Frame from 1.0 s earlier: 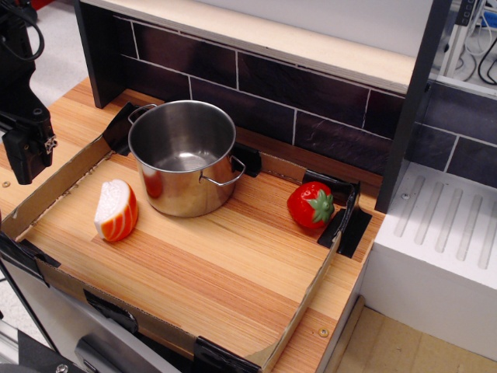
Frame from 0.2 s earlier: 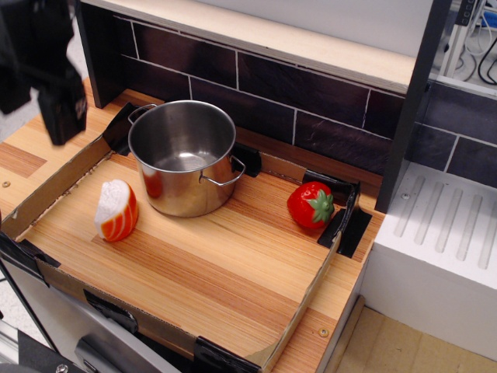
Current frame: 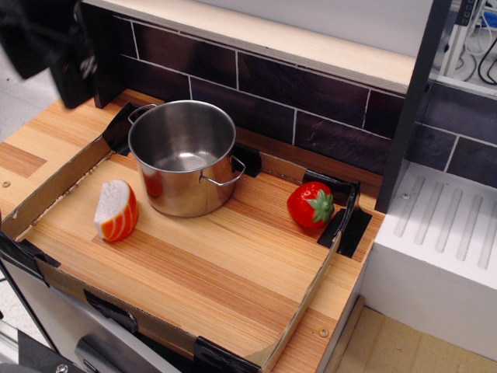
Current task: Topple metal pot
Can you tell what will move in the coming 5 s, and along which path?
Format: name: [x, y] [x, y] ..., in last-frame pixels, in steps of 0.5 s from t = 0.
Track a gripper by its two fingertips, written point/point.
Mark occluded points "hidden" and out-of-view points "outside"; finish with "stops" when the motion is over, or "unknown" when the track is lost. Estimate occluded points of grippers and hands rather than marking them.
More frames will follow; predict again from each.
metal pot: [186, 158] [186, 158] [186, 158] [186, 158] [186, 159] [190, 167] [196, 157] [183, 158] [179, 179] [188, 182] [199, 183]
black robot gripper: [75, 105]/[28, 75] [142, 90]/[109, 60] [169, 110]/[144, 79] [185, 135]/[166, 101] [193, 145]/[180, 120] [189, 148]/[185, 138] [189, 139]/[185, 131] [172, 161]/[168, 138] [158, 210]/[151, 128] [168, 231]/[158, 142] [172, 235]/[151, 175]

